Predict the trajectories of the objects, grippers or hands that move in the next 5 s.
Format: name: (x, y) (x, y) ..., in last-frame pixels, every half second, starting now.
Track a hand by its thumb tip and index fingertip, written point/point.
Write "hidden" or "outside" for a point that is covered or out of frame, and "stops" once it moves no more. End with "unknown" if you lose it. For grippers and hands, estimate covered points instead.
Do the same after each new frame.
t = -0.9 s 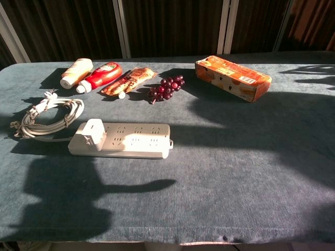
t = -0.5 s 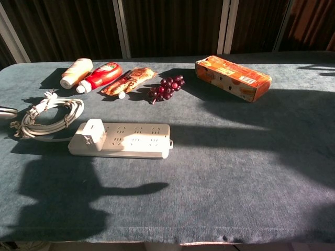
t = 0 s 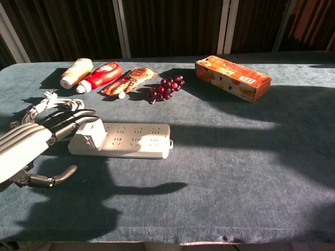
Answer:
white plug adapter: (94, 134) (95, 134) (96, 134) (98, 135) (101, 138) (103, 138) (104, 139) (105, 140) (104, 124) (47, 133) (45, 141)
white power strip: (120, 140) (120, 140) (121, 139) (122, 140) (125, 141) (127, 141) (129, 143) stops
left robot hand: (75, 167)/(98, 118) (93, 159)/(112, 116) (99, 155)/(117, 116) (102, 153)/(118, 122) (106, 153)/(121, 128) (108, 152)/(122, 129) (109, 153)/(124, 130) (111, 154)/(125, 131) (112, 138)/(125, 112) (55, 147)/(70, 124) (39, 150)/(58, 115)
right robot hand: outside outside outside outside (283, 179)/(240, 131) (230, 172)/(190, 145) (194, 156)/(163, 133) (173, 167)/(145, 146) (174, 168)/(146, 147) (202, 125)/(170, 100) (258, 128)/(220, 79)

